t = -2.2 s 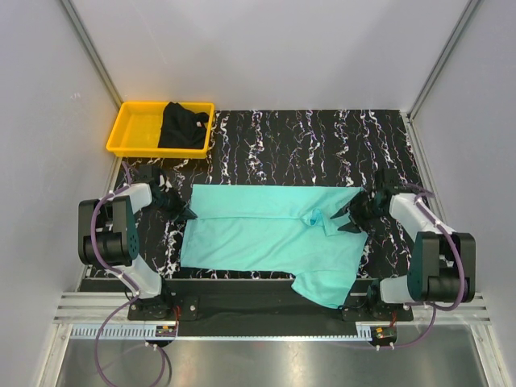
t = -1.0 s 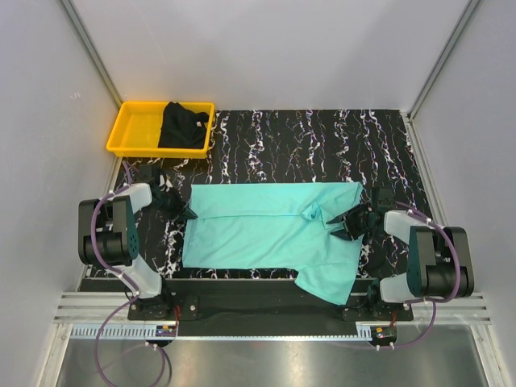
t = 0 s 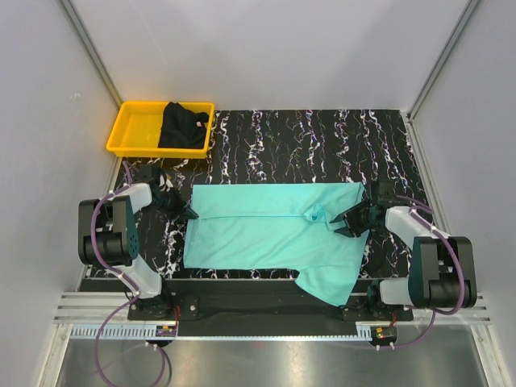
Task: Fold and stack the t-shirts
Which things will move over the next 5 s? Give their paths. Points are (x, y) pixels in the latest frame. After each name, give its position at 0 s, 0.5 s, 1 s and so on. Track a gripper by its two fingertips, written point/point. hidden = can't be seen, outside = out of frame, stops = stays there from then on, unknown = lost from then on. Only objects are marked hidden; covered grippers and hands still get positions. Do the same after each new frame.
turquoise t-shirt: (281, 233) (281, 232) (281, 232) (281, 232) (282, 229) (284, 228) (284, 230) (284, 231) (284, 231) (284, 231) (277, 200)
robot's left gripper: (197, 216)/(197, 216) (197, 216)/(197, 216) (197, 216)/(197, 216) (197, 215)/(197, 215) (192, 200)/(192, 200) (192, 200)/(192, 200) (187, 213)/(195, 206) (190, 210)/(194, 205) (191, 210)/(194, 206) (192, 212)/(193, 211) (181, 169)/(181, 169)
robot's right gripper: (332, 222)/(335, 230) (330, 219)/(333, 227) (330, 219)/(331, 224) (331, 223)/(331, 223) (339, 201)/(339, 201) (346, 181)/(346, 181) (346, 197)/(346, 197) (344, 197)/(344, 197) (344, 198)/(344, 198) (344, 198)/(344, 198) (353, 156)/(353, 156)

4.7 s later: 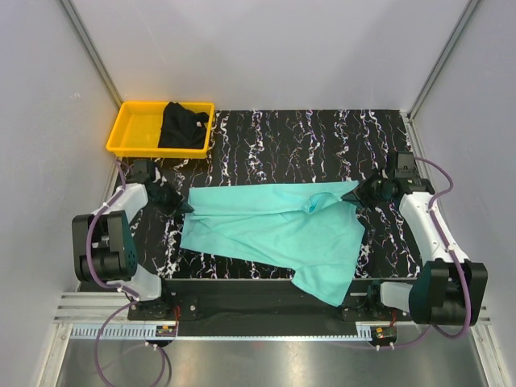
turquoise t-shirt: (284, 231) (274, 185) (283, 141) (274, 158) (288, 131) (288, 174) (280, 205) (280, 219) (278, 225) (273, 223) (268, 222)
robot's left gripper: (192, 209)/(192, 209) (171, 137)/(171, 137) (130, 103)/(130, 103) (132, 59)/(132, 59) (126, 66)/(126, 66) (90, 98)/(90, 98) (175, 144)/(175, 144) (190, 175)/(190, 175) (182, 167)/(182, 167) (178, 164)/(178, 164) (171, 162)/(171, 162)
robot's right gripper: (343, 198)/(343, 198) (364, 121)/(364, 121) (418, 108)/(418, 108) (431, 58)/(431, 58) (447, 73)/(447, 73) (483, 110)/(483, 110) (382, 108)/(382, 108) (345, 141)/(345, 141) (340, 142)/(340, 142) (337, 142)/(337, 142) (334, 135)/(334, 135)

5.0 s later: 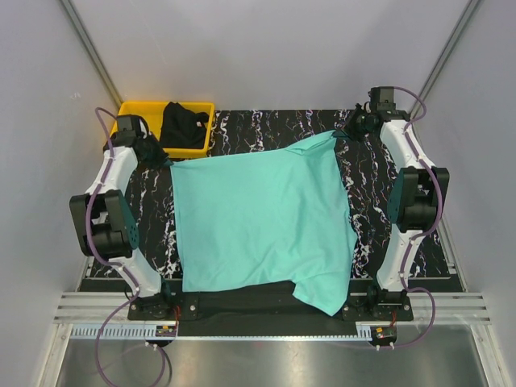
turquoise t-shirt: (268, 222) (282, 196) (291, 189) (291, 189) (291, 189) (291, 189) (291, 189) (291, 189) (291, 189) (295, 194) (295, 195)
robot's left gripper: (171, 162)/(171, 162) (165, 141)/(168, 139) (174, 179)/(183, 174) (198, 231)/(211, 224) (195, 226)/(207, 219) (196, 230)/(204, 226) (198, 226)/(198, 226) (197, 221)/(197, 221) (195, 221)/(195, 221) (189, 236)/(189, 236) (184, 221)/(198, 210)
robot's right gripper: (334, 135)/(334, 135) (342, 104)/(342, 104) (348, 116)/(358, 124) (336, 187)/(350, 196) (326, 202)/(339, 211) (345, 202)/(357, 212) (364, 211)/(373, 222) (370, 211)/(377, 218) (371, 212)/(371, 212) (376, 220)/(376, 220) (374, 218)/(377, 220)

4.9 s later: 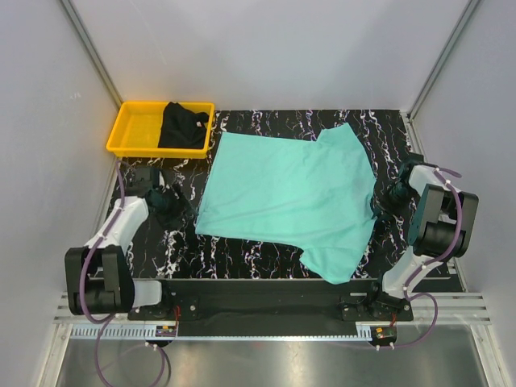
turquoise t-shirt: (295, 195) (295, 195) (295, 195) (293, 179) (294, 177) (294, 177) (294, 176) (294, 176) (295, 178) (294, 186) (291, 188)
robot's left gripper: (183, 225)/(197, 214) (191, 230)/(201, 222) (198, 231)/(198, 231) (203, 224)/(203, 224) (210, 218)/(210, 218) (211, 218)/(211, 218) (211, 218)/(211, 218) (210, 218)/(210, 218) (208, 222)/(208, 222) (202, 235)/(202, 235) (199, 233)/(199, 233)
robot's right gripper: (374, 218)/(376, 220) (373, 214)/(376, 217) (374, 214)/(375, 215) (377, 186)/(377, 186) (374, 206)/(383, 218) (347, 246)/(354, 255) (353, 250)/(360, 259) (355, 244)/(358, 250) (363, 242)/(363, 242) (368, 246)/(368, 246) (370, 230)/(370, 230)

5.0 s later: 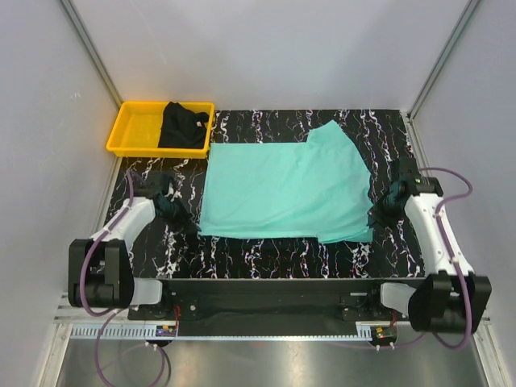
turquoise t-shirt: (291, 188) (292, 181) stops
robot's left gripper: (199, 230)/(199, 230) (202, 208)/(202, 208) (203, 203)/(203, 203) (204, 202)/(204, 202) (205, 199)/(205, 199) (205, 196)/(205, 196) (185, 190)/(197, 182) (214, 201)/(217, 199) (213, 209)/(216, 208) (210, 205)/(216, 202) (211, 210)/(216, 207)
robot's right gripper: (369, 227)/(369, 227) (362, 190)/(362, 190) (357, 186)/(357, 186) (354, 182)/(354, 182) (356, 182)/(356, 182) (356, 182)/(356, 182) (359, 178)/(371, 183) (351, 205)/(352, 205) (366, 210)/(366, 211) (371, 202)/(377, 206) (354, 215)/(358, 218)

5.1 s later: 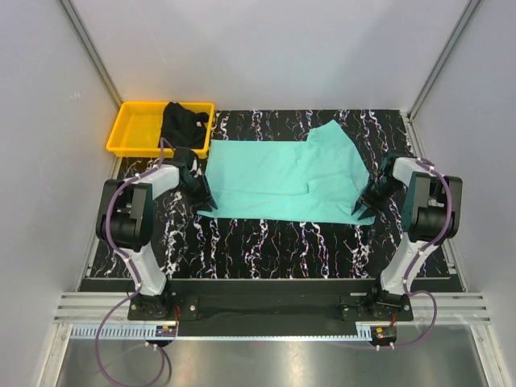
turquoise t-shirt: (292, 177) (290, 190) (289, 200) stops
robot's left gripper: (211, 210)/(216, 207) (208, 219)/(213, 217) (207, 242)/(212, 238) (204, 191)/(217, 185) (212, 171)/(222, 166) (211, 173)/(221, 168) (198, 194)/(209, 188) (191, 185)/(203, 179) (193, 170)/(202, 166) (197, 169)/(203, 166) (202, 167)/(204, 166)
robot's right gripper: (354, 214)/(359, 219) (356, 220)/(364, 227) (373, 229)/(381, 238) (362, 176)/(371, 186) (346, 144)/(356, 152) (338, 138)/(350, 143) (327, 139)/(336, 143) (328, 143)/(331, 144) (326, 144)/(327, 145) stops

